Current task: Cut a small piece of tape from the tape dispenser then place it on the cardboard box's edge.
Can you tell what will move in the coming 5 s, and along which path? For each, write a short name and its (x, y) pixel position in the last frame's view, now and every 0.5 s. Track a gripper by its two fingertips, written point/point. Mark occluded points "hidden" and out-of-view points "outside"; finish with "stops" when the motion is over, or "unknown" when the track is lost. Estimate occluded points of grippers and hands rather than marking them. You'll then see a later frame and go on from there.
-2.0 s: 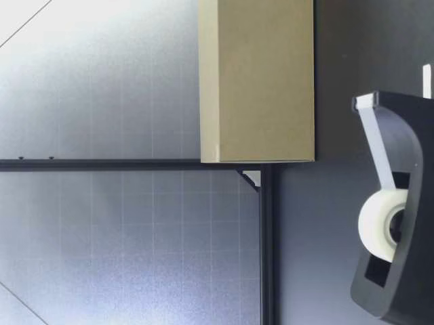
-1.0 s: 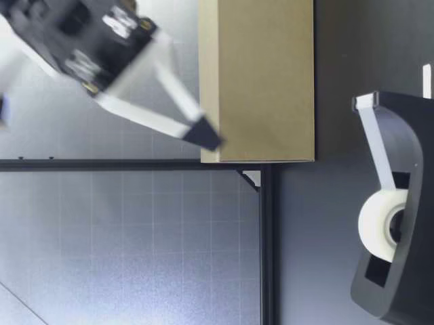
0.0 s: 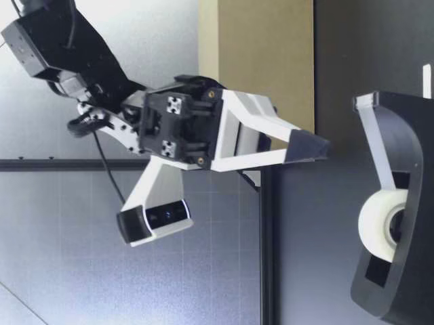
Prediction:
small piece of translucent tape: (373, 131) (373, 131) (373, 131) (374, 131) (357, 135) (349, 103) (347, 64) (373, 62) (370, 59) (290, 96) (210, 133)
left gripper: (328, 149)/(321, 146) (355, 143)/(353, 141) (369, 136)/(373, 133) (374, 136)/(383, 132) (359, 142)/(362, 140) (351, 113)/(353, 112) (350, 74)/(351, 74) (380, 74)/(381, 74) (371, 66)/(372, 66) (291, 103)/(292, 103) (211, 140)/(213, 140)

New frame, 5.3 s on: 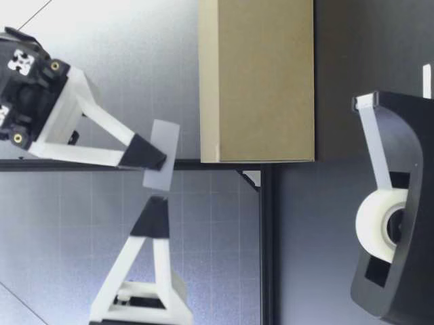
small piece of translucent tape: (161, 155) (164, 162) (166, 167) (170, 167) (166, 172) (161, 169) (184, 160) (195, 160) (206, 160) (214, 156) (215, 157)
left gripper: (163, 162)/(165, 162) (166, 170)/(167, 170) (167, 176)/(168, 176) (171, 177)/(173, 178) (195, 163)/(192, 165) (128, 114)/(126, 114) (112, 96)/(113, 95) (152, 125)/(153, 124) (187, 148)/(187, 147) (205, 149)/(206, 148) (213, 159)/(214, 157)
right gripper: (159, 197)/(161, 196) (162, 191)/(164, 190) (165, 185)/(167, 185) (168, 186)/(170, 186) (167, 185)/(168, 185) (159, 175)/(163, 176) (183, 161)/(187, 162) (193, 162)/(197, 163) (203, 162)/(208, 164) (216, 161)/(220, 163) (216, 162)/(220, 163)

